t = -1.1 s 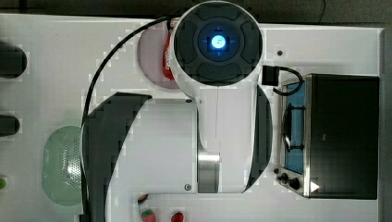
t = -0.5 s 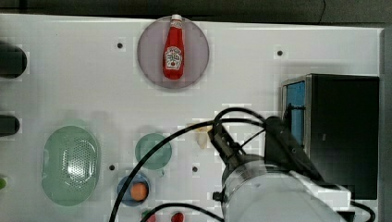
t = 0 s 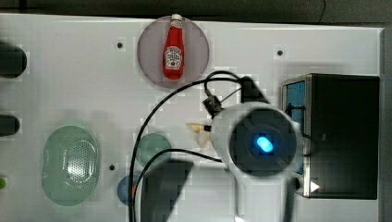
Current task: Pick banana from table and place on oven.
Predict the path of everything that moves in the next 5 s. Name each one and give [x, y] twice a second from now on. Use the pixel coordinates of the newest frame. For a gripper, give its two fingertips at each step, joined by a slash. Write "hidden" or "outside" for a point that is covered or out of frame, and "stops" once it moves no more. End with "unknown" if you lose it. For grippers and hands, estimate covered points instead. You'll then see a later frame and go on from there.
peeled toy banana: [204, 133] hidden hidden hidden hidden hidden hidden [276, 91] hidden hidden hidden
gripper: [238, 144]/[216, 113] [219, 149]/[201, 126] [216, 143]/[200, 123] [207, 144]/[193, 127] [204, 140]/[197, 132] [204, 137]/[198, 131] [205, 134]/[197, 124] [274, 113]/[265, 100] [355, 132]/[345, 120] [358, 153]/[345, 143] [377, 155]/[349, 133]

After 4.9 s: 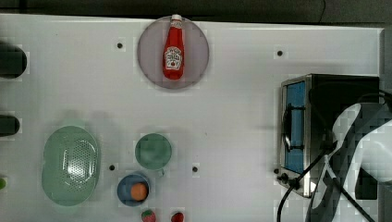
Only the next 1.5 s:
gripper: [373, 158]/[348, 139] [384, 149]/[351, 126] [321, 154]/[286, 120] [191, 127]/[159, 96]

